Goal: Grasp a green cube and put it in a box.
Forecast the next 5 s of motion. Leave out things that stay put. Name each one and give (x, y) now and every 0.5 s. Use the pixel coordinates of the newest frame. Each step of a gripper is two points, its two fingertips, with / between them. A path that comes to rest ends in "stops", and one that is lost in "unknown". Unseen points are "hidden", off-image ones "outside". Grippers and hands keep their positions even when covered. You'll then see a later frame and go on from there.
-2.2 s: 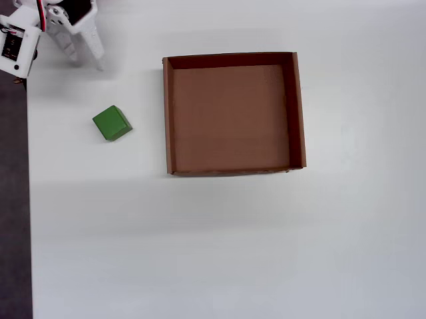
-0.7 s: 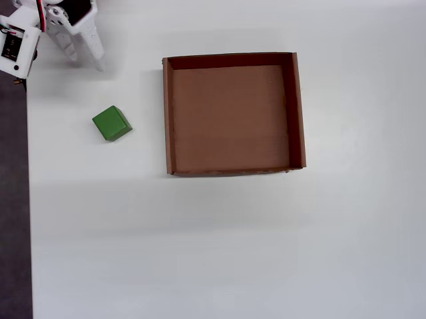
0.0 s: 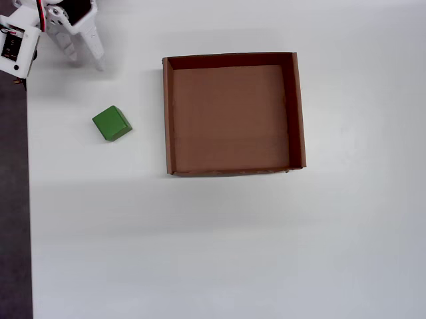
gripper: (75, 55)/(83, 63) (68, 65)/(75, 73) (49, 82)/(60, 88) (59, 94)/(79, 105) (66, 98)/(91, 106) (64, 127)/(89, 135) (86, 134)/(111, 136) (88, 134)/(113, 134) (90, 141)/(115, 140) (92, 149)/(116, 148) (95, 149)/(113, 148)

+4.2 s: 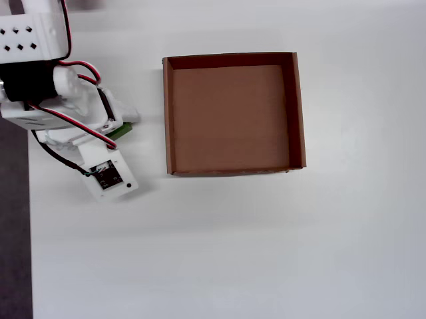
green cube: (112, 123) (112, 123) (113, 123) (112, 124) (111, 125) (117, 115) (149, 110) (181, 105) (207, 101) stops
gripper: (91, 147)/(116, 146) (93, 149)/(113, 148) (94, 146)/(111, 146) (95, 142)/(105, 142) (95, 143)/(102, 143) (97, 136)/(105, 135) (124, 115)/(132, 114) (184, 108)/(192, 105) (195, 127)/(202, 125) (196, 123)/(202, 121) (188, 119)/(200, 116)

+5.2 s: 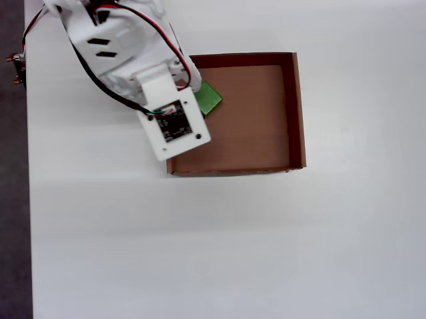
gripper: (166, 121)/(181, 120) (75, 66)/(87, 73) (78, 56)/(86, 65) stops

